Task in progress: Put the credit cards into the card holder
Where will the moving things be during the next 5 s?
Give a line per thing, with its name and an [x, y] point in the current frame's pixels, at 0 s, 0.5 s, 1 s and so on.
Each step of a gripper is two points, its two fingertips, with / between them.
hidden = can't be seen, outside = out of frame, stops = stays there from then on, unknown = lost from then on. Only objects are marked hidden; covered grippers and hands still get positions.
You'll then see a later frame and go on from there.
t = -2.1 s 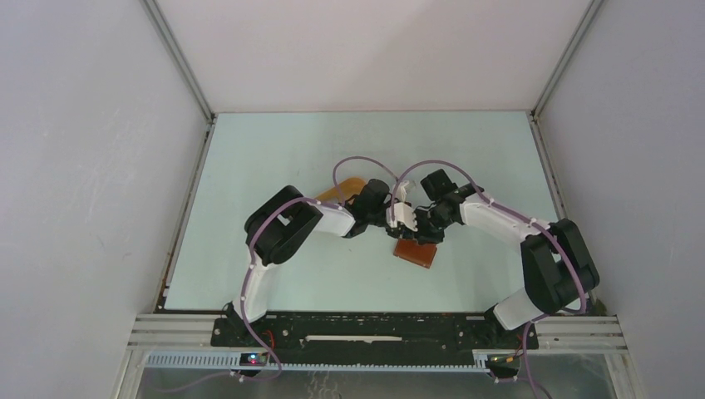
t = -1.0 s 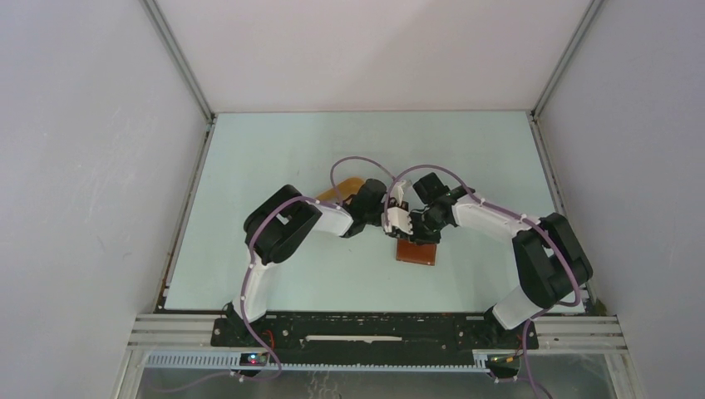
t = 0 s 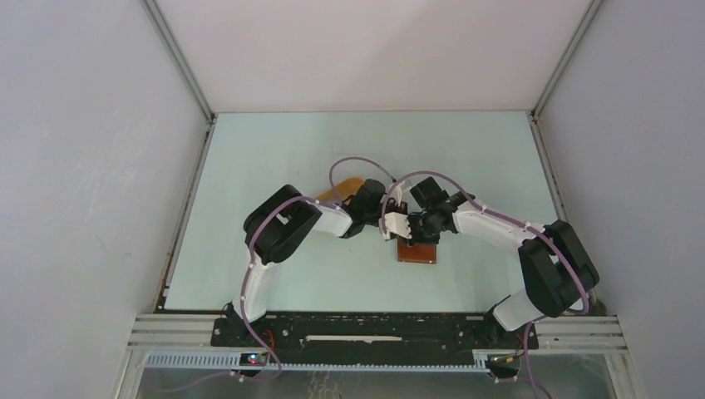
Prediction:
robot's left gripper: [419, 239]/[419, 239] [418, 239]/[418, 239] [410, 241]/[412, 241] [392, 240]/[395, 241] [397, 242]/[398, 242] [397, 244]/[398, 245] [407, 249]/[407, 250] [412, 253]/[412, 253] stops

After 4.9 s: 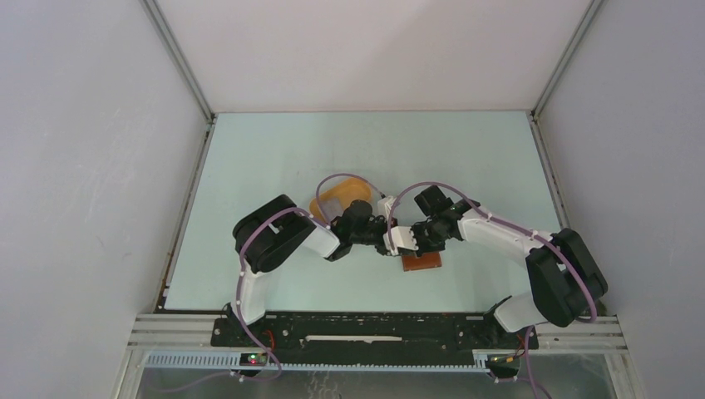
robot's left gripper: [413, 253]/[413, 253] [413, 253]/[413, 253] [413, 253]/[413, 253] [413, 251]/[413, 251] [405, 246]/[405, 246] [399, 243]/[400, 243] [382, 223]/[393, 232] [340, 204]/[364, 223] [302, 199]/[329, 214] [308, 214]/[334, 227] [319, 217]/[345, 229]
robot's right gripper: [420, 249]/[420, 249] [420, 250]/[420, 250] [420, 251]/[420, 251] [421, 252]/[421, 252] [421, 253]/[421, 253] [422, 261]/[417, 243] [449, 224]/[466, 194] [465, 199]/[492, 185] [458, 205]/[482, 189] stops

